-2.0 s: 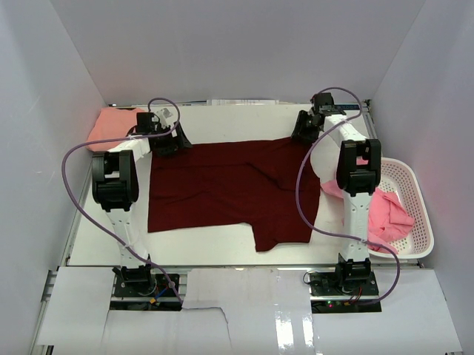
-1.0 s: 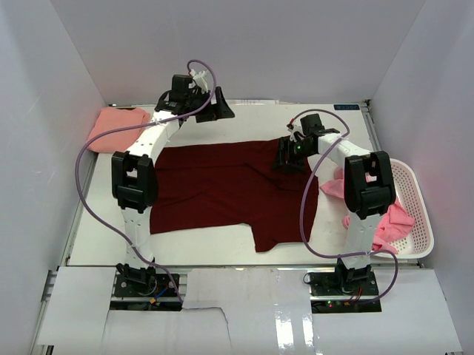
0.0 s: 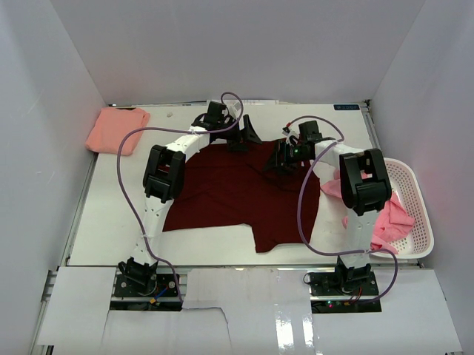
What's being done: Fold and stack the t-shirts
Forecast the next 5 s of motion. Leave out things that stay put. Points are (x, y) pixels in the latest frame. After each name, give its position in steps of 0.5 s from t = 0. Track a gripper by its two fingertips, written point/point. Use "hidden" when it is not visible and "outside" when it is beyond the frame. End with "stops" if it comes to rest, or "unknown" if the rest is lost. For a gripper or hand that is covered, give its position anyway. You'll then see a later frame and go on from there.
dark red t-shirt: (238, 189) (238, 189) (238, 190) (238, 190) (238, 190) (238, 190) (238, 190) (236, 185) (236, 169) (237, 164) (238, 161)
robot's left gripper: (248, 149)/(262, 143) (249, 151)/(262, 144) (250, 153)/(264, 147) (249, 154)/(263, 148) (236, 148)/(251, 142) (178, 156)/(197, 149) (170, 162)/(190, 158) (168, 158)/(188, 155) (170, 144)/(190, 142) (176, 132)/(195, 129) (156, 129)/(179, 125)
robot's right gripper: (263, 170)/(271, 173) (259, 172)/(266, 176) (260, 180)/(266, 185) (261, 195)/(267, 200) (269, 173)/(279, 175) (283, 166)/(295, 167) (283, 166)/(296, 165) (283, 162)/(295, 162) (279, 145)/(294, 145) (285, 135)/(300, 135) (282, 128)/(305, 125)

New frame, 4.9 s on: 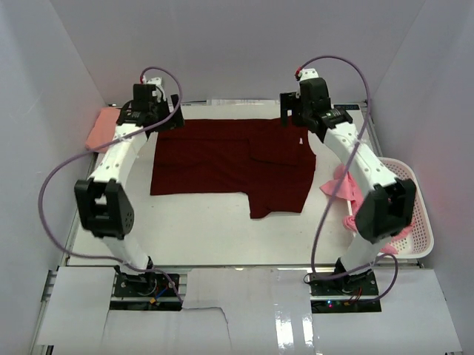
robot's left gripper: (161, 126)/(184, 122) (161, 169)/(182, 162) (218, 191)/(236, 189) (252, 184)/(270, 181) (258, 178)/(275, 176) (259, 188)/(275, 185) (261, 188)/(277, 185) (262, 189)/(277, 185) (262, 189)/(277, 185) (262, 189)/(277, 185) (256, 180)/(274, 177)
robot's right gripper: (286, 119)/(309, 117) (290, 191)/(312, 191) (290, 217)/(310, 223) (289, 209)/(308, 218) (286, 197)/(302, 205) (283, 196)/(299, 205) (278, 202)/(291, 211) (277, 197)/(286, 206) (290, 175)/(288, 187) (301, 164)/(316, 171) (295, 219)/(313, 225)

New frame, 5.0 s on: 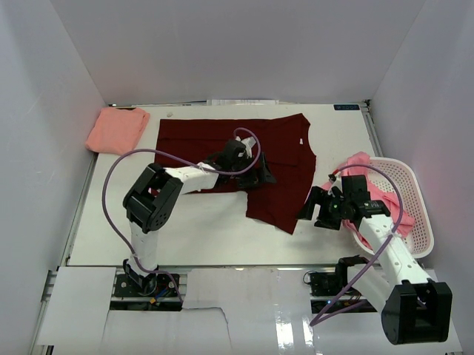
robot's left gripper: (258, 184)/(275, 181) (195, 155)/(214, 146) (151, 169)/(171, 157) (148, 180)/(167, 167) (147, 180)/(166, 167) (147, 184)/(166, 172) (146, 184)/(166, 171) (146, 185)/(165, 172) (147, 195)/(165, 183) (145, 205)/(156, 194) (148, 205)/(156, 194)
robot's right gripper: (296, 217)/(314, 224) (286, 234)/(303, 239) (282, 226)/(296, 231) (279, 225)/(291, 229) (286, 229)/(300, 231) (286, 232)/(300, 231) (285, 231)/(296, 230) (287, 228)/(289, 228) (290, 228)/(290, 228) (287, 224)/(287, 224) (286, 224)/(286, 224)

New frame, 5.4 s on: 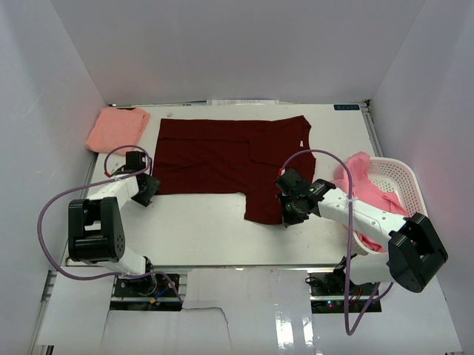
dark red t-shirt: (238, 163) (238, 163) (238, 163) (238, 162) (237, 161) (237, 158) (237, 157) (236, 153) (235, 150) (234, 148) (234, 146)
robot's left gripper: (150, 201)/(157, 190) (151, 194)/(154, 189) (154, 193)/(154, 193) (152, 189)/(152, 189) (152, 190)/(152, 190) (150, 185)/(150, 185) (150, 179)/(150, 179) (149, 163)/(149, 163) (149, 159)/(149, 159) (150, 154)/(150, 154) (151, 150)/(151, 150)
robot's right gripper: (285, 224)/(285, 224) (285, 224)/(285, 224) (283, 216)/(283, 216) (290, 211)/(290, 211) (302, 201)/(302, 201) (307, 198)/(307, 198) (309, 193)/(309, 193) (303, 170)/(303, 170) (295, 151)/(295, 151) (289, 131)/(289, 131) (291, 126)/(291, 126)

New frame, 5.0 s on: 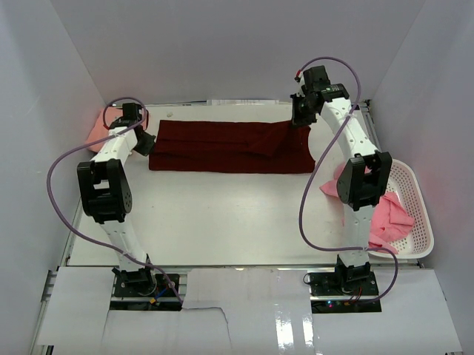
dark red t-shirt: (234, 146) (233, 145) (233, 145) (233, 143) (233, 142) (233, 143) (233, 143) (233, 143) (233, 143) (233, 143) (234, 157)
robot's left gripper: (151, 151)/(151, 151) (152, 140)/(152, 140) (153, 140)/(153, 140) (153, 139)/(153, 139) (154, 141)/(154, 141) (156, 142)/(156, 142) (151, 147)/(159, 134) (153, 131)/(163, 119) (180, 133)/(195, 125) (185, 145)/(201, 139) (183, 153)/(199, 146)
robot's right gripper: (291, 127)/(291, 127) (289, 127)/(289, 127) (288, 125)/(288, 125) (289, 121)/(289, 121) (289, 116)/(289, 116) (286, 125)/(286, 125) (281, 122)/(292, 124) (284, 123)/(299, 126) (285, 146)/(300, 149) (284, 153)/(297, 155) (284, 160)/(298, 161)

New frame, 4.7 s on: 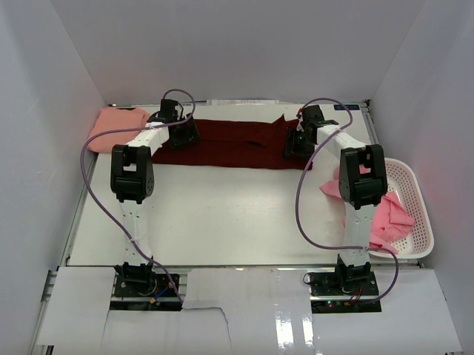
dark red t-shirt: (233, 143) (234, 163) (236, 183) (237, 185) stops
robot's left gripper: (184, 146)/(200, 140) (182, 159)/(199, 153) (180, 191)/(199, 185) (177, 176)/(197, 171) (229, 173)/(249, 173) (233, 199)/(246, 199) (249, 204)/(249, 204) (251, 210)/(251, 210) stops
robot's right gripper: (284, 157)/(297, 159) (286, 164)/(300, 165) (291, 194)/(307, 194) (294, 189)/(311, 188) (271, 188)/(287, 188) (269, 179)/(281, 185) (265, 183)/(276, 190) (264, 182)/(275, 189) (262, 178)/(273, 185) (252, 153)/(261, 162) (250, 127)/(258, 137)

